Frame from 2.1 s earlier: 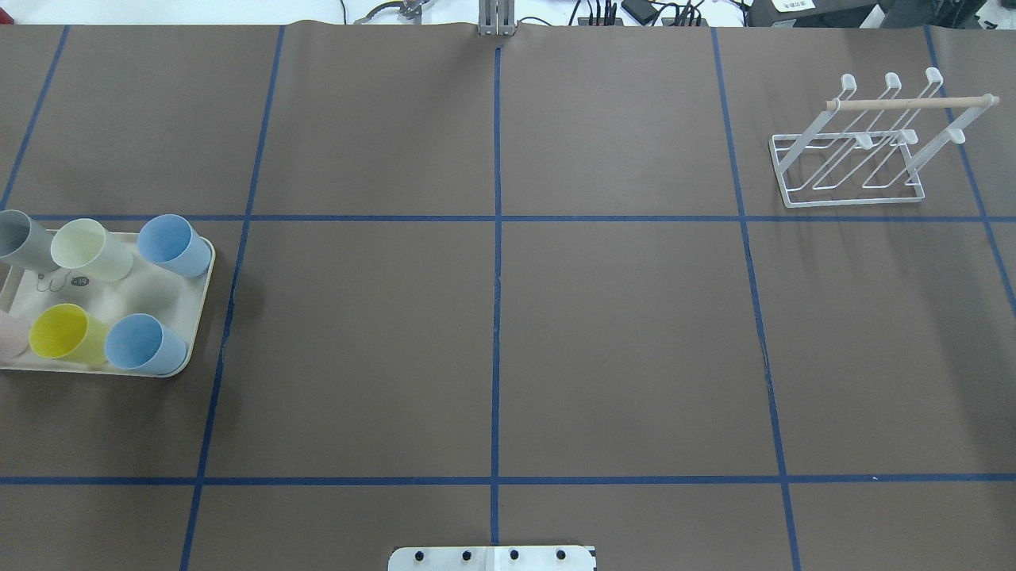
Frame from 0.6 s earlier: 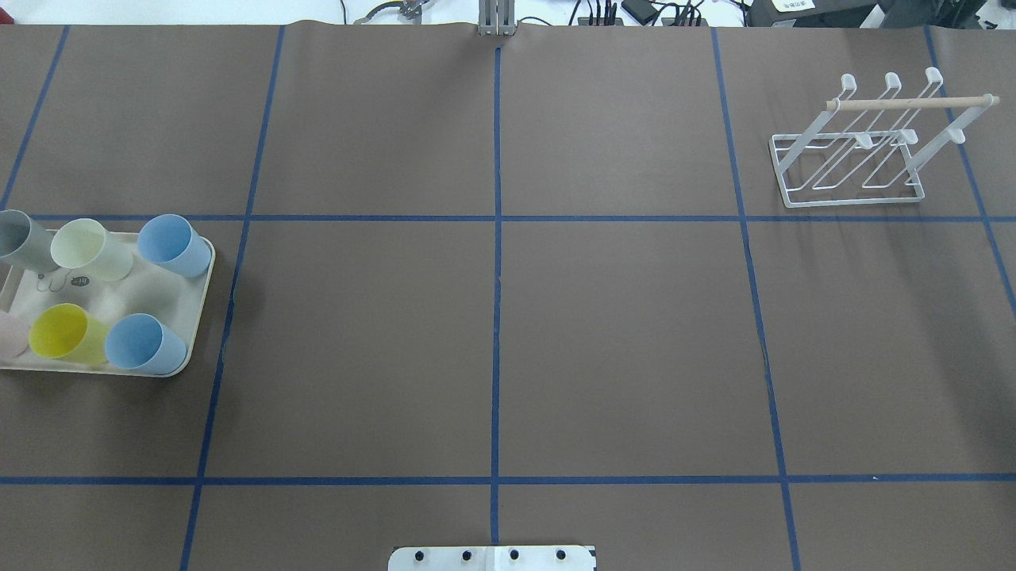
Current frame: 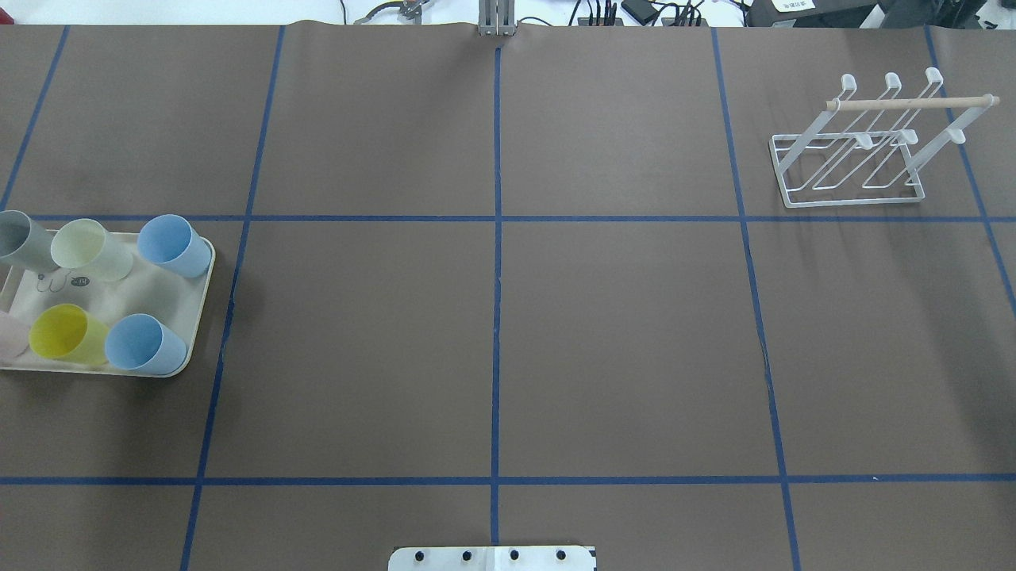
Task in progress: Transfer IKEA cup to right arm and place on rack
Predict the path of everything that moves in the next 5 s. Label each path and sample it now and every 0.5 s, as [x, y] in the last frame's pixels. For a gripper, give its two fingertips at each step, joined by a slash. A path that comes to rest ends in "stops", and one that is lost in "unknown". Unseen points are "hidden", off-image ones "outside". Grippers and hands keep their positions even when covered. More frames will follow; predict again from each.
grey cup: [25, 241] [25, 241] [25, 241] [24, 240] [7, 217] hidden [0, 63] [75, 44] [171, 50] [264, 57] [314, 51]
robot's left gripper: outside outside outside/[7, 236] outside/[11, 243] outside outside outside [43, 55]/[45, 55] [154, 71]/[155, 69] [253, 90]/[253, 88] [323, 77]/[323, 75]
robot's right gripper: outside outside outside outside outside outside [987, 90]/outside [839, 60]/[897, 74] [690, 83]/[733, 117] [551, 123]/[586, 166] [481, 112]/[511, 165]

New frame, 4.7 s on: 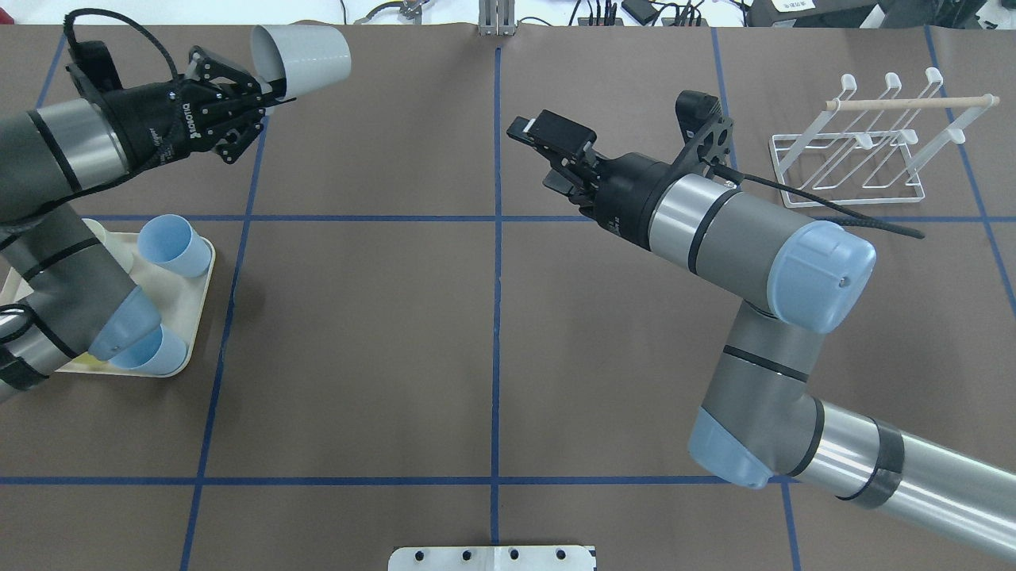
grey cup: [302, 60] [322, 45] [342, 31] [371, 41] [400, 64] [416, 78] [428, 92] [433, 98] [433, 98] [445, 84] [469, 55]
robot's left gripper: [291, 90]/[291, 88] [325, 64]/[324, 62] [341, 57]/[340, 55] [371, 77]/[370, 75] [411, 111]/[409, 109] [421, 117]/[419, 115] [436, 131]/[435, 129] [439, 135]/[438, 132] [440, 136]/[439, 133] [446, 154]/[428, 114] [439, 176]/[406, 102]
robot's right gripper: [515, 127]/[549, 173] [473, 99]/[500, 156] [441, 70]/[466, 135] [425, 49]/[449, 118] [425, 50]/[450, 118] [428, 57]/[453, 122] [430, 56]/[454, 121] [430, 58]/[454, 120] [430, 58]/[452, 116] [431, 55]/[450, 104] [468, 12]/[482, 64]

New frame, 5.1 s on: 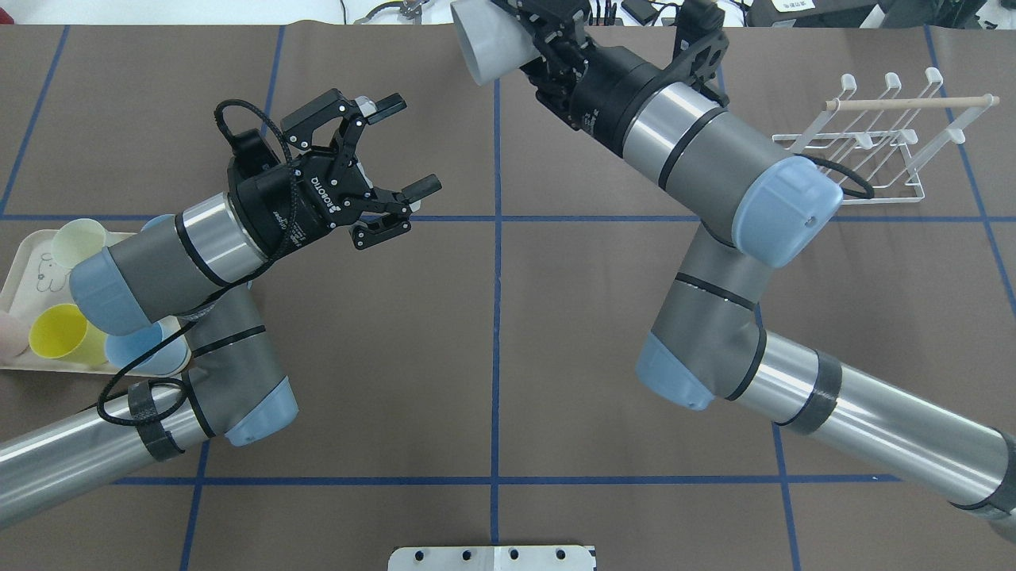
grey cup: [497, 36] [647, 16] [785, 20] [860, 54] [931, 89] [1002, 124] [990, 125] stops
robot's left gripper: [438, 176]/[406, 103] [433, 160]/[407, 92] [392, 104]/[385, 36] [275, 67]/outside [230, 66]/outside [229, 68]/[226, 0] [228, 69]/[225, 2] [228, 70]/[224, 3] [227, 77]/[225, 11] stops
robot's right gripper: outside/[512, 46] outside/[667, 14] outside/[812, 13] [928, 23]/[974, 36] [1002, 72]/outside [990, 99]/outside [963, 112]/[1013, 118] stops

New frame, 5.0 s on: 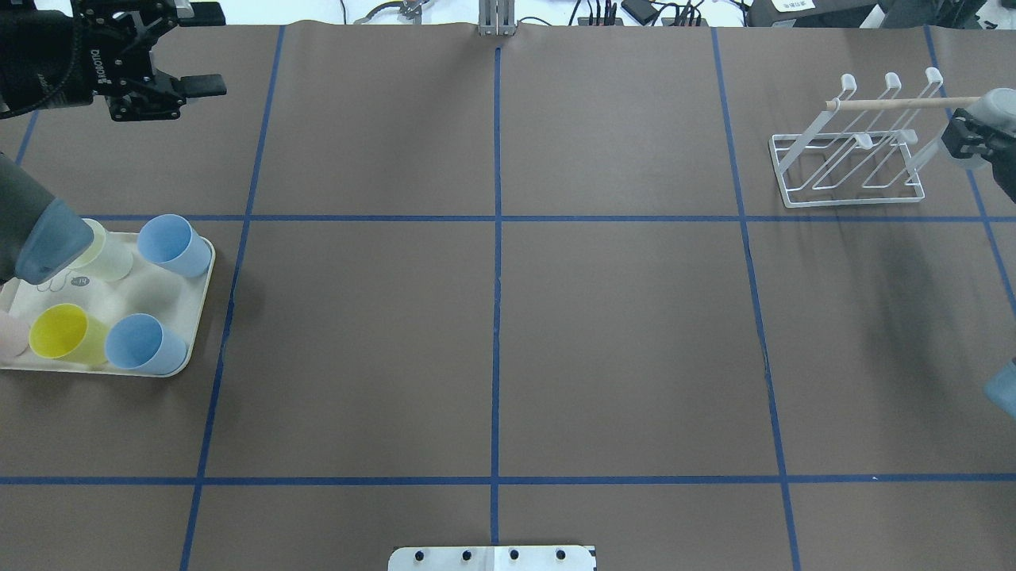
grey cup: [986, 127] [967, 137] [947, 147] stops
robot's left gripper: [226, 82]/[224, 18] [225, 81]/[224, 18] [225, 82]/[223, 19] [226, 82]/[224, 19] [225, 79]/[223, 16] [172, 59]/[179, 5] [63, 53]/[86, 23] [4, 134]/[46, 133] outside/[29, 186] outside/[6, 207] outside/[47, 229]
robot's right gripper: [957, 114]/[1009, 118] [959, 118]/[1011, 122] [958, 121]/[1014, 125] [949, 119]/outside [939, 110]/[1005, 115] [975, 75]/outside [933, 58]/[978, 79] [858, 23]/[890, 67] [817, 32]/[849, 77] [798, 43]/[831, 85] [787, 50]/[821, 92]

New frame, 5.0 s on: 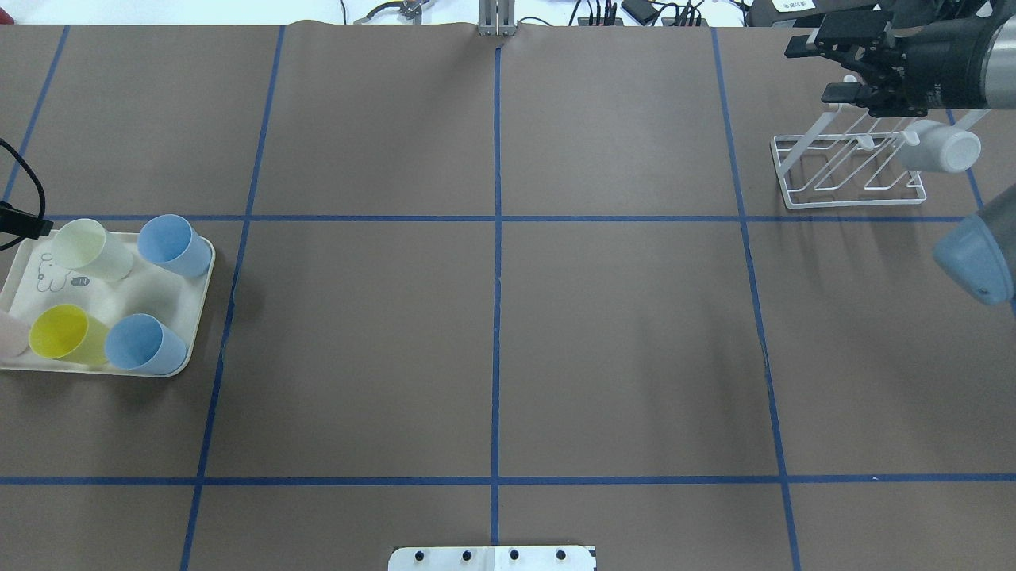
cream cup: [92, 251] [92, 251] [93, 253] [96, 258] [96, 261] [60, 220] [42, 143] [118, 75] [207, 32] [288, 29] [368, 26]
robot's left gripper: outside/[47, 228] [23, 223]/[77, 249] [44, 235]/[88, 258] [69, 242]/[86, 252] [79, 252]/[80, 253] [46, 218]/[48, 219] [6, 139]/[9, 140] [83, 63]/[85, 63] [196, 54]/[197, 53] [265, 53]/[265, 51] [359, 60]/[358, 57]
robot's right gripper: [787, 50]/[821, 92] [785, 53]/[819, 94] [781, 51]/[815, 92] [779, 49]/[813, 90] [779, 49]/[813, 90] [779, 48]/[813, 89] [772, 52]/[807, 92] [713, 56]/[749, 96] [607, 41]/[641, 93] outside/[590, 67] outside/[569, 59]

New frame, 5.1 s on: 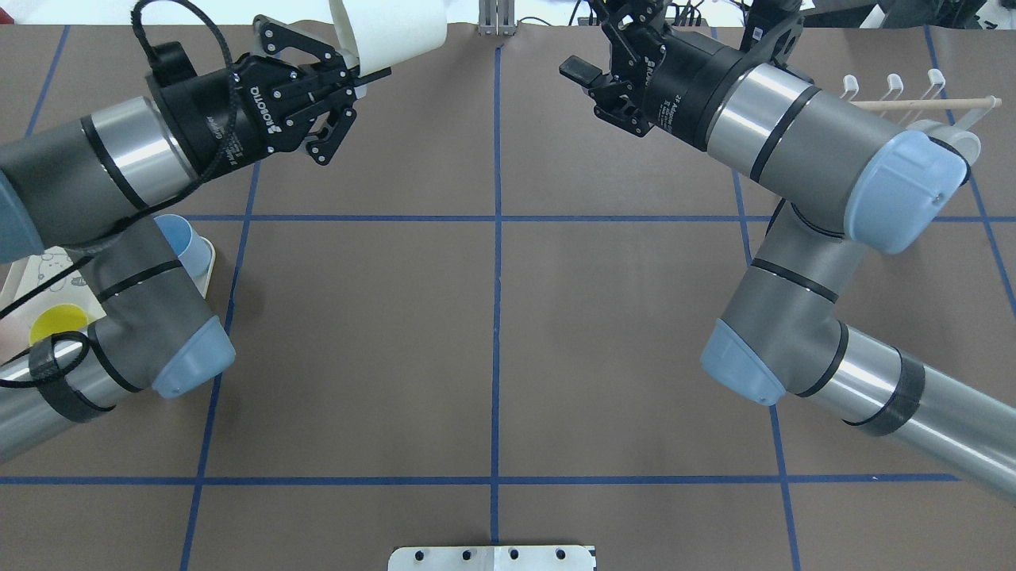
cream cup: [391, 25] [424, 25] [469, 42] [487, 55] [504, 70] [512, 77] stops
robot's left gripper: [387, 62]/[386, 59] [425, 63]/[424, 60] [469, 82]/[468, 79] [486, 96]/[485, 93] [506, 109]/[505, 106] [512, 114]/[511, 111] [516, 115]/[515, 112] [518, 118]/[517, 115] [522, 119]/[521, 116] [523, 133]/[515, 107] [514, 163]/[494, 87]
robot's right gripper: outside/[564, 61] outside/[547, 77] [534, 10]/[540, 88] [531, 16]/[536, 93] [530, 19]/[535, 96] [527, 24]/[533, 100] [527, 22]/[533, 99] [529, 21]/[534, 92] [524, 18]/[528, 87] [519, 22]/[523, 78] [522, 20]/[526, 76]

